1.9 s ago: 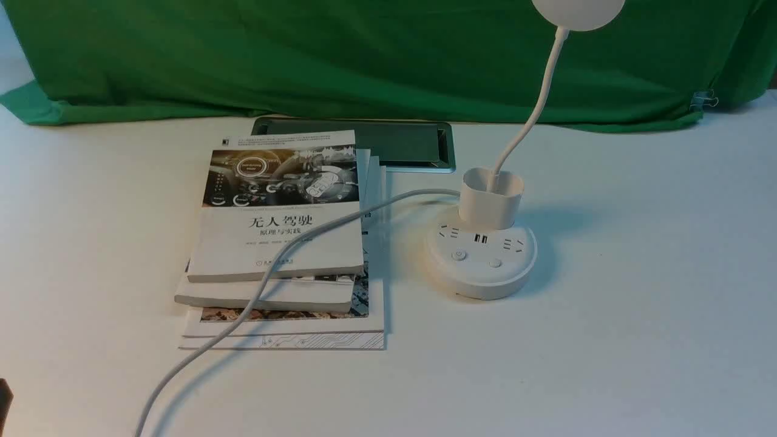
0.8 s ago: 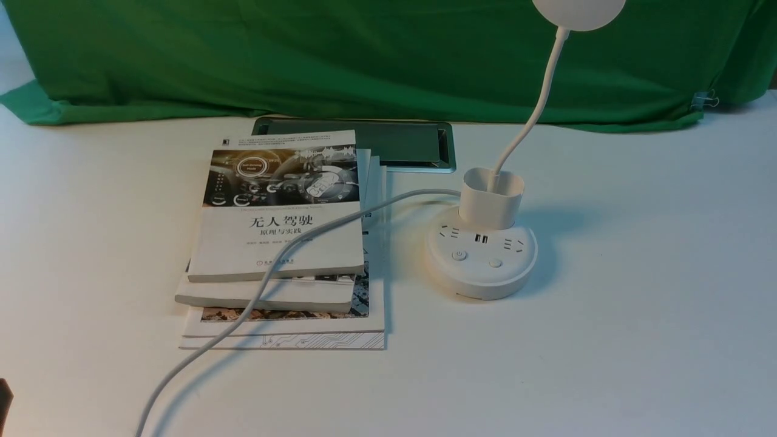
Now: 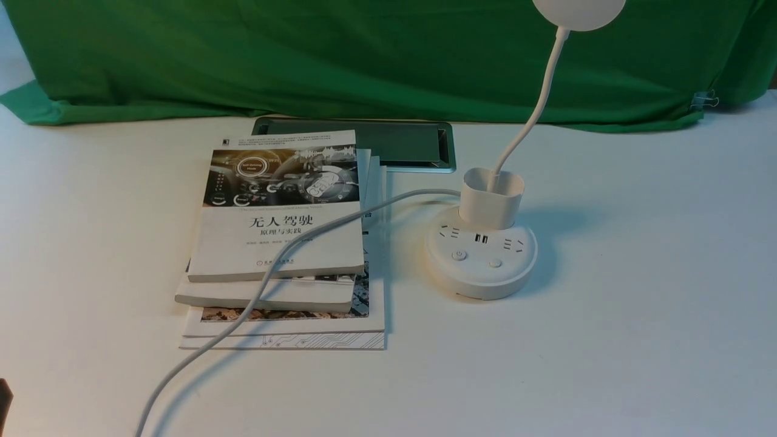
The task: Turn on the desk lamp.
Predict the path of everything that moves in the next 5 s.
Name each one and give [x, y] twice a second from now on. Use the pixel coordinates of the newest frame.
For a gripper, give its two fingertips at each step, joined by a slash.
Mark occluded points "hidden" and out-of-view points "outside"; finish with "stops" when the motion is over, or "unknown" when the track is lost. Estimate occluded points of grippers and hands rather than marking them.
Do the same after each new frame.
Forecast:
robot's right gripper: outside outside [754, 228]/[758, 225] [548, 302]/[550, 299] [494, 268]/[495, 266] [498, 253]/[500, 251] [494, 257]/[496, 255] [494, 262]/[496, 260] [497, 249]/[499, 247] stops

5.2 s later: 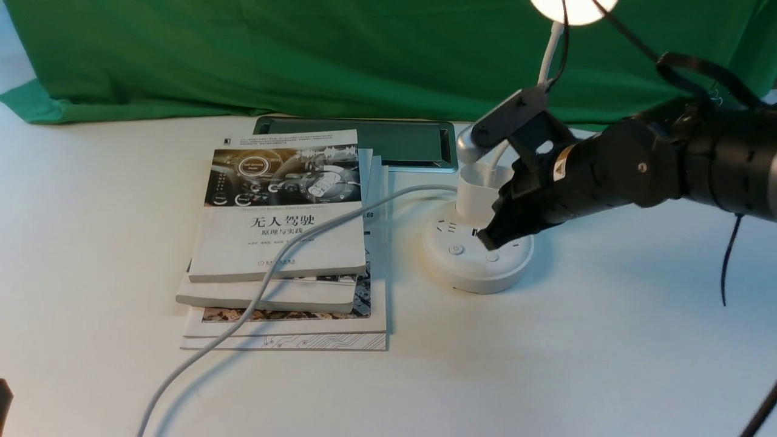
robot's right gripper: [501, 210]/[503, 209] [587, 228]/[591, 225] [748, 256]/[753, 253] [751, 294]/[760, 288] outside outside outside stops

